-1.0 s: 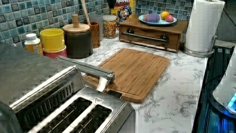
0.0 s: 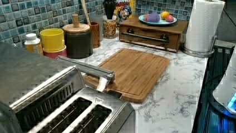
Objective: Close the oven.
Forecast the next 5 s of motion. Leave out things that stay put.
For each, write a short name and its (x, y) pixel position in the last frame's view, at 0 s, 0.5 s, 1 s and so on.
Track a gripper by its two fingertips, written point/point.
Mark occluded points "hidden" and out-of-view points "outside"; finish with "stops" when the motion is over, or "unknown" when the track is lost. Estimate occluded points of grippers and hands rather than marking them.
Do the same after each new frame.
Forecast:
oven door with metal handle: (78, 79) (78, 79) (78, 79) (78, 79) (78, 79) (78, 79) (78, 79) (78, 79) (77, 76) (73, 71) (67, 69)
black robot gripper: (109, 19)/(111, 19) (104, 28)/(106, 29) (99, 37)/(101, 39) (94, 48)/(96, 50) (90, 64)/(91, 66) (89, 68)/(91, 70) (89, 68)/(91, 70) (89, 68)/(91, 70) (86, 64)/(88, 65) (78, 54)/(81, 55) (64, 51)/(66, 52)

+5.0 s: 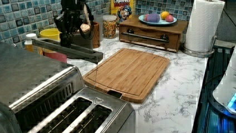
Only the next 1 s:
oven door with metal handle: (67, 69) (59, 71) (58, 71)
black robot gripper: (64, 51)/(66, 52) (55, 55)/(57, 56) (50, 42)/(53, 43)

